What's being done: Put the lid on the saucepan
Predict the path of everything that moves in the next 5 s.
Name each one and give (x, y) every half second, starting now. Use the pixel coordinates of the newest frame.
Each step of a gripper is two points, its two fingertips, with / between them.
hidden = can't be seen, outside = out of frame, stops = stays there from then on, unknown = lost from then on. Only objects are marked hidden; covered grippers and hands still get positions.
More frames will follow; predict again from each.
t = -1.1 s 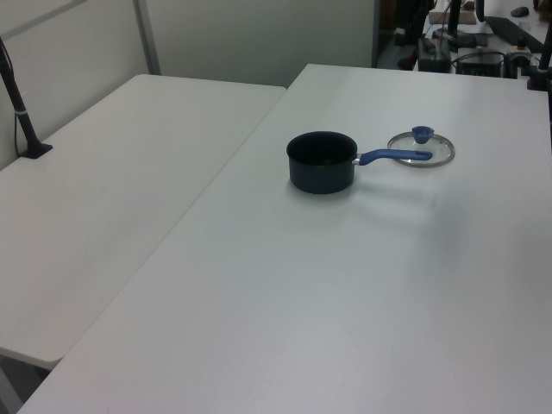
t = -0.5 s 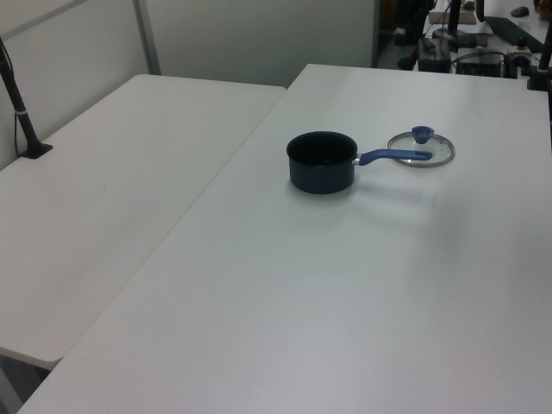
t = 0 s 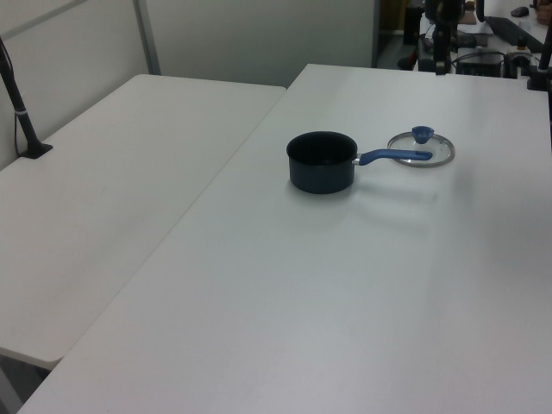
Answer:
glass lid with blue knob: (421, 148) (419, 147) (415, 146) (414, 145) (414, 145) (415, 146) (419, 112) (379, 96) (345, 113) (328, 140) (325, 142)
gripper: (445, 57)/(441, 75) (441, 104)/(435, 123) (425, 129)/(416, 146) (420, 128)/(410, 144) (411, 119)/(400, 136) (415, 132)/(407, 146) (423, 105)/(417, 116) (384, 64)/(374, 74) (336, 112)/(324, 124) (331, 126)/(318, 137) (329, 126)/(316, 138)

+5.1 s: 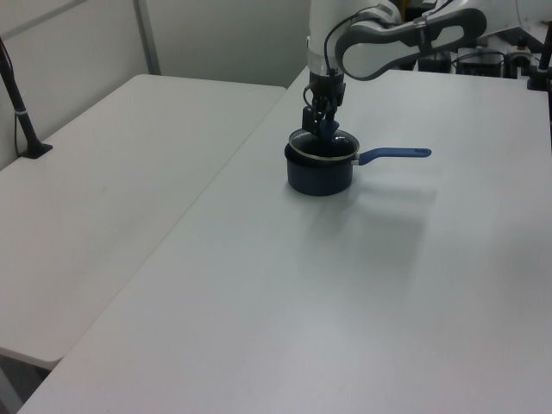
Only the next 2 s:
gripper: (328, 126)/(316, 138) (323, 129)/(307, 144) (323, 128)/(304, 148) (355, 56)/(330, 70) (432, 32)/(408, 45)

